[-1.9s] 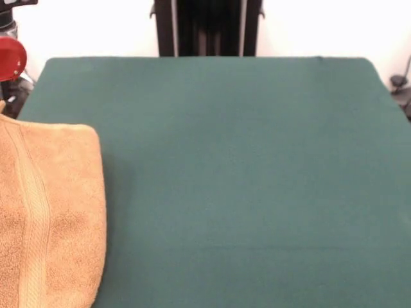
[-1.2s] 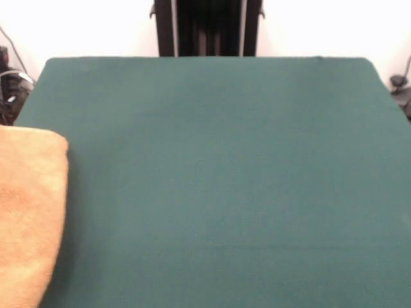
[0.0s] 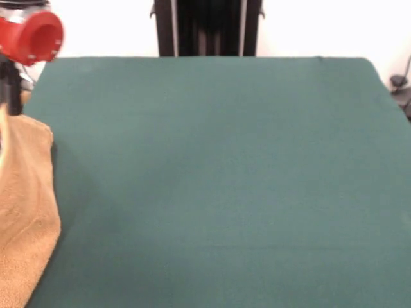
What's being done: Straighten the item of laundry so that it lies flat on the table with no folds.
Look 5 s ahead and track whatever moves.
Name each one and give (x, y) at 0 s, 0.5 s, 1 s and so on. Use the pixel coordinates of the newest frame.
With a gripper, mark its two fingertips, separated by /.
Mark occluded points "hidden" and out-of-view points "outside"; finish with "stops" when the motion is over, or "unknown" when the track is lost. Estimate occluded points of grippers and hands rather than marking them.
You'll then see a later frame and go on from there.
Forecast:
orange towel: (23, 210) (32, 210) (36, 211) (49, 212) (71, 222) (75, 223) (93, 220) (125, 223) (142, 224) (142, 226) (138, 228)
gripper: (9, 112)/(9, 112) (46, 114)/(46, 114) (64, 114)/(64, 114) (117, 123)/(117, 123) (134, 127)/(134, 127) (148, 128)/(148, 128) (183, 126)/(183, 126) (231, 123)/(231, 123) (261, 120)/(261, 120) (252, 118)/(252, 118) (222, 119)/(222, 119)

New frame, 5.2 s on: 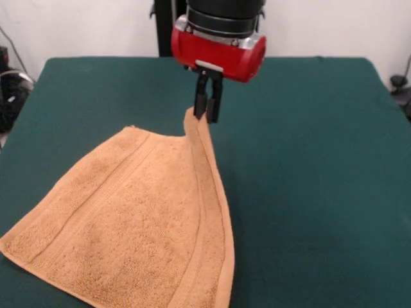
orange towel: (136, 230) (141, 226) (148, 224) (148, 229) (155, 233) stops
gripper: (207, 119)/(207, 119) (233, 118)/(233, 118) (258, 118)/(258, 118) (242, 121)/(240, 120) (257, 122)/(227, 111) (230, 115)/(201, 103) (38, 100)/(20, 84) outside outside outside (35, 220)/(13, 203)

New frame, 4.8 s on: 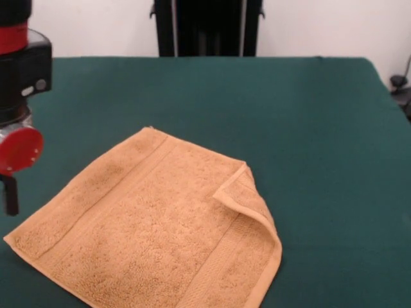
gripper: (12, 214)/outside (83, 229)/(58, 213) (133, 239)/(106, 225) (142, 244)/(116, 230) (190, 245)/(162, 233) (209, 245)/(180, 234) (189, 230)/(162, 218) (204, 206)/(178, 194) (243, 199)/(215, 188) (262, 199)/(233, 188) (198, 200)/(171, 186)

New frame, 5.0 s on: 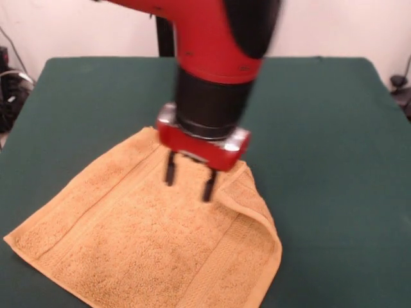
gripper: (208, 200)/(180, 187) (148, 205)/(122, 190) (182, 225)/(155, 211) (192, 235)/(167, 222) (198, 235)/(173, 222) (238, 226)/(211, 214) (255, 225)/(228, 212) (249, 225)/(223, 211) (256, 211)/(230, 198) (264, 165)/(238, 150) (264, 147)/(239, 131)

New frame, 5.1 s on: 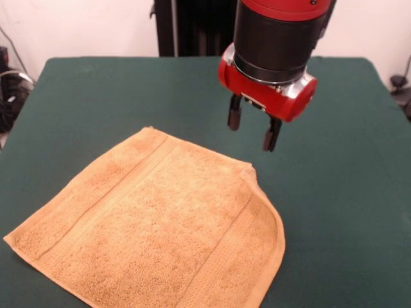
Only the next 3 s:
orange towel: (158, 233) (158, 233) (158, 233) (159, 233) (163, 232) (168, 231) (168, 231)
gripper: (263, 147)/(238, 131) (213, 161)/(188, 143) (191, 180)/(167, 162) (200, 204)/(178, 187) (228, 214)/(208, 197) (269, 210)/(250, 192) (256, 209)/(236, 191)

